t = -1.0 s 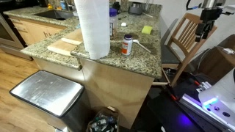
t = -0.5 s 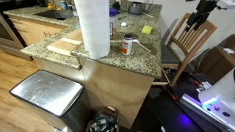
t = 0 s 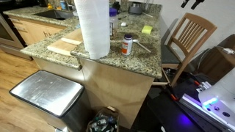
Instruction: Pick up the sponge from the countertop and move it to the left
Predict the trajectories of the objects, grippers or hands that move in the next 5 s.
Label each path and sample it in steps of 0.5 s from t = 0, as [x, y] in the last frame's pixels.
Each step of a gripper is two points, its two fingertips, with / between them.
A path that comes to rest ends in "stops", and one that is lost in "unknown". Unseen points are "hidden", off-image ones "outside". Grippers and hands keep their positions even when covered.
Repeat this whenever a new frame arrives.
yellow-green sponge: [147, 30] [147, 30] [147, 30] [147, 30] [147, 30] [147, 30] [147, 30] [148, 30] [146, 29] [144, 27] [142, 29]
gripper: [192, 8]/[183, 7] [177, 20]/[167, 19] [163, 24]/[153, 21] [154, 28]/[144, 23] [152, 29]/[142, 25] [155, 30]/[145, 27] [152, 33]/[143, 29] [151, 33]/[144, 30] [147, 31]/[145, 30] [145, 28]/[144, 28] [143, 31]/[142, 31]

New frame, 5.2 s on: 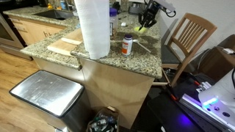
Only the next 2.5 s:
yellow-green sponge: [141, 30] [136, 30] [131, 31] [129, 30] [127, 32] [123, 38]
gripper: [142, 32]/[141, 32] [134, 34]/[133, 34] [132, 34]/[131, 34] [130, 33]/[129, 33] [131, 34]/[126, 31] [134, 35]/[125, 28]

